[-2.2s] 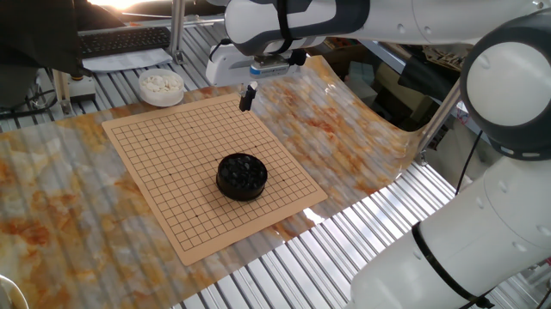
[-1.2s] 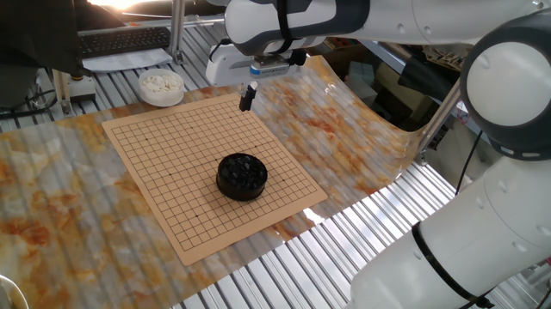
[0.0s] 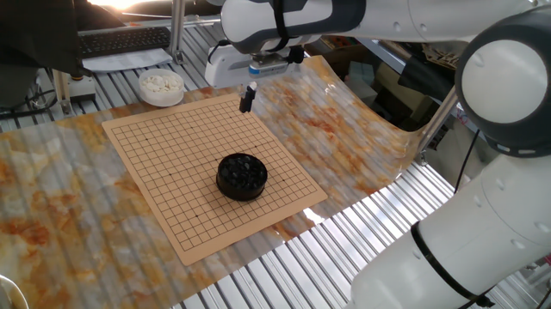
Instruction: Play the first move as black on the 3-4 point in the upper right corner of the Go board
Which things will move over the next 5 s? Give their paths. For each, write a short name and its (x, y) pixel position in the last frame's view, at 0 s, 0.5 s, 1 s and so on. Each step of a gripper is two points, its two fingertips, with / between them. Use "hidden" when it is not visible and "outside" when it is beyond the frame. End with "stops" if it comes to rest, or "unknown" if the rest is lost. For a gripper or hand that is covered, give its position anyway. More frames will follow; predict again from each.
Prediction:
robot gripper: (243, 112)/(247, 111) (243, 112)/(247, 111) (242, 113)/(247, 112) (242, 116)/(247, 115) (243, 118)/(247, 118) (243, 120)/(247, 119) (244, 122)/(248, 120) (246, 127)/(250, 125) (250, 134)/(254, 133) (250, 146)/(255, 144) (250, 150)/(254, 149)

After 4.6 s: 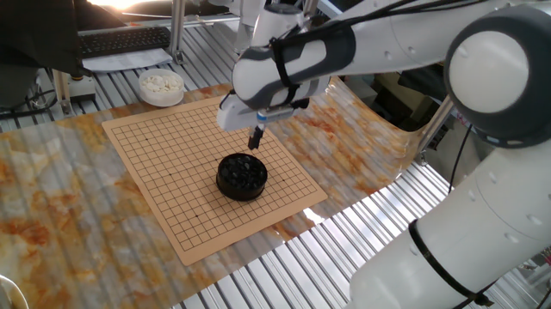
robot gripper: (251, 149)/(255, 148) (250, 151)/(254, 150) (250, 152)/(254, 152) (248, 154)/(252, 153) (244, 157)/(248, 156) (238, 160)/(242, 159) (237, 160)/(242, 159) (237, 160)/(242, 159) (237, 160)/(241, 159) (233, 161)/(243, 158) (226, 162)/(248, 157)

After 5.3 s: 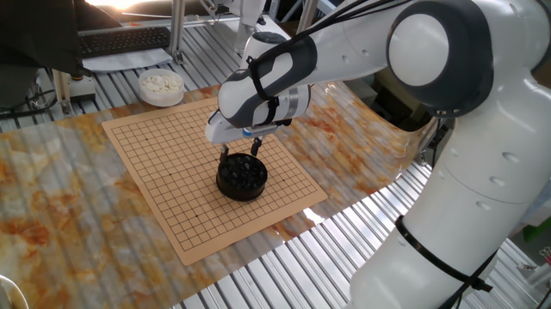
robot gripper: (221, 164)/(253, 155) (221, 164)/(253, 155) (222, 169)/(255, 161) (222, 173)/(256, 165) (222, 174)/(256, 165) (223, 174)/(257, 166) (224, 176)/(257, 167) (223, 177)/(256, 169) stops

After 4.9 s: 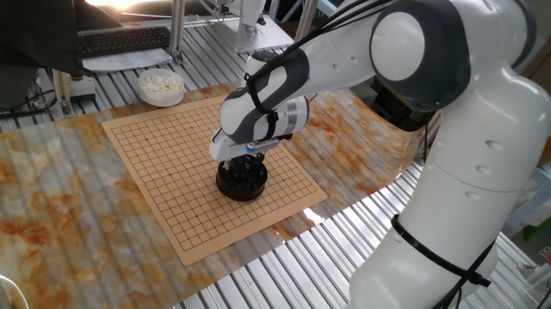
robot gripper: (223, 178)/(256, 170) (232, 176)/(248, 172) (238, 174)/(243, 173) (238, 174)/(243, 173) (238, 174)/(243, 173) (239, 173)/(244, 172) (240, 173)/(244, 172) (240, 173)/(246, 172) (236, 174)/(250, 171) (229, 176)/(257, 170) (228, 177)/(258, 169)

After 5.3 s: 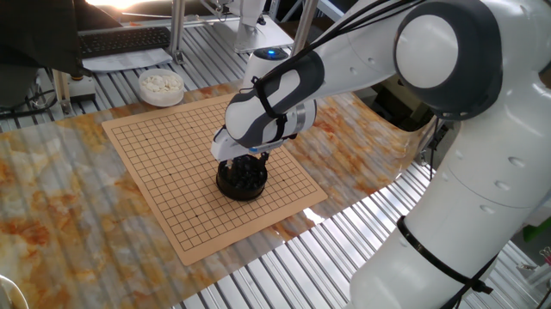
robot gripper: (226, 177)/(259, 169) (226, 177)/(259, 169) (226, 177)/(259, 170) (226, 178)/(259, 170) (228, 178)/(257, 171) (230, 177)/(255, 172) (232, 177)/(253, 172) (235, 177)/(251, 173) (237, 177)/(248, 174) (239, 177)/(246, 175) (239, 180)/(244, 179)

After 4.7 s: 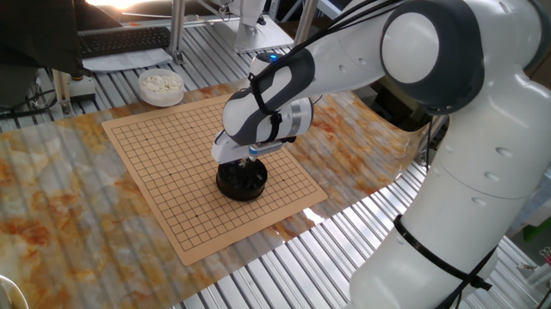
robot gripper: (239, 177)/(245, 175) (238, 182)/(243, 181) (237, 186)/(242, 185) (230, 187)/(250, 183) (225, 189)/(256, 181) (225, 189)/(256, 181) (225, 189)/(256, 181) (225, 190)/(256, 182) (232, 188)/(248, 184) (236, 187)/(244, 185) (238, 186)/(243, 185)

